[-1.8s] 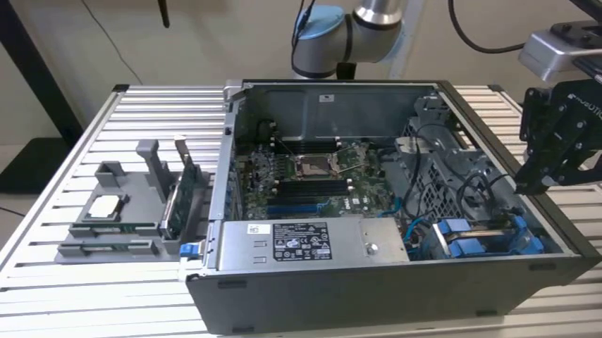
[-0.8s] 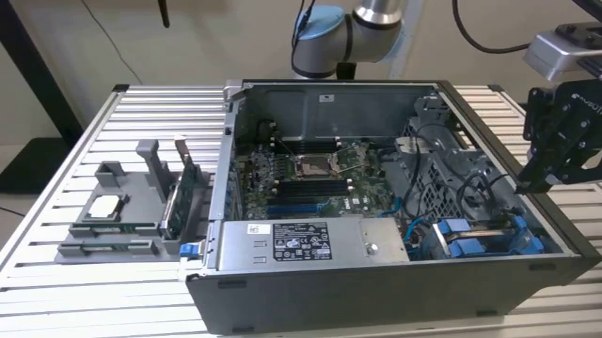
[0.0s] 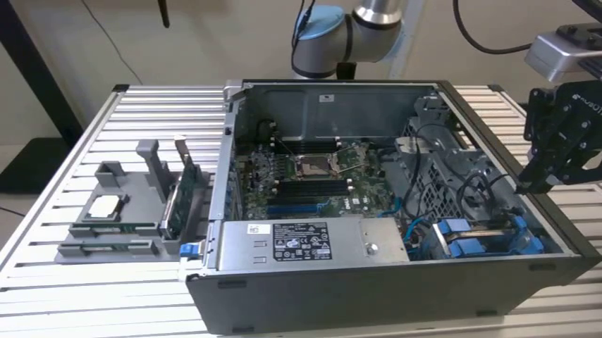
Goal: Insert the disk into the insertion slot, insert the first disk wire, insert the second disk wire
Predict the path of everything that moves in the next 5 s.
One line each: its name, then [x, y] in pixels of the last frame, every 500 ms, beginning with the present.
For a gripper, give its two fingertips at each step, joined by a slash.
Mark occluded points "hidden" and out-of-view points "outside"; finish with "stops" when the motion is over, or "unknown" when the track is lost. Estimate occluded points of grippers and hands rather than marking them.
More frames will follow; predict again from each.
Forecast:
gripper: [527, 179]/[535, 190] [527, 180]/[536, 191] [528, 182]/[536, 193] [525, 182]/[534, 193] [523, 181]/[531, 191] [526, 180]/[534, 190] [526, 180]/[534, 190] [523, 180]/[531, 190] [520, 180]/[527, 190] [517, 177]/[524, 187] [518, 179]/[521, 184]

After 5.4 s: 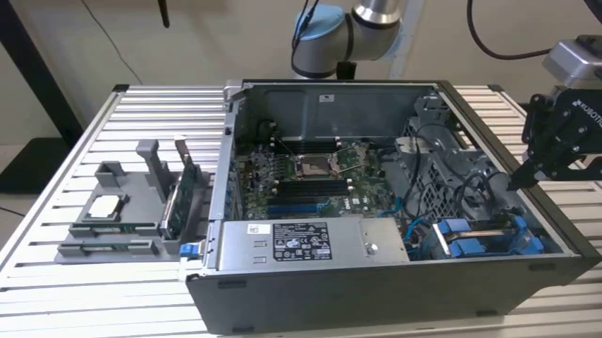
gripper: [518, 179]/[521, 184] [519, 180]/[521, 183] [520, 181]/[520, 182] [520, 180]/[524, 186] [523, 177]/[532, 190] [523, 181]/[533, 195] [522, 184]/[530, 197] [521, 184]/[525, 191] [520, 183]/[524, 190] [525, 186]/[527, 190] [523, 181]/[525, 185]

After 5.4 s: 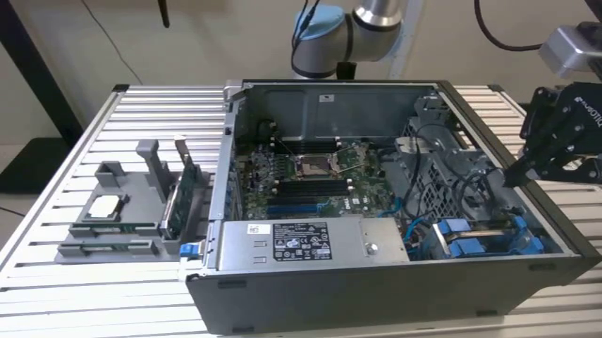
black disk cable: [480, 177] [469, 176] [457, 176] [457, 179] [460, 181] [462, 182] [464, 183] stops
gripper: [513, 177]/[514, 181] [499, 175]/[500, 179] [482, 177]/[483, 180] [475, 186]/[476, 190] [477, 190]/[478, 194] [483, 191]/[485, 195] [485, 193]/[487, 197] [485, 195]/[487, 199] [482, 200]/[484, 204] stops

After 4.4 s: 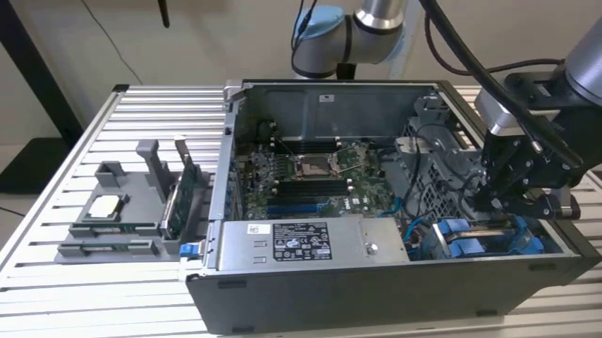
gripper: [481, 202]/[483, 206] [482, 204]/[484, 208] [487, 205]/[489, 209] [488, 207]/[490, 212] [488, 208]/[490, 212] [489, 211]/[491, 215] [488, 211]/[491, 215] [488, 212]/[490, 216] [488, 213]/[490, 217] stops

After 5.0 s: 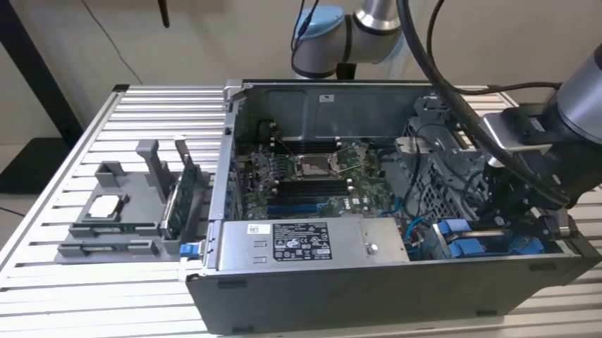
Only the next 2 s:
gripper: [485, 216]/[488, 221] [489, 207]/[494, 217] [492, 203]/[497, 213] [496, 198]/[501, 208] [498, 195]/[504, 205]

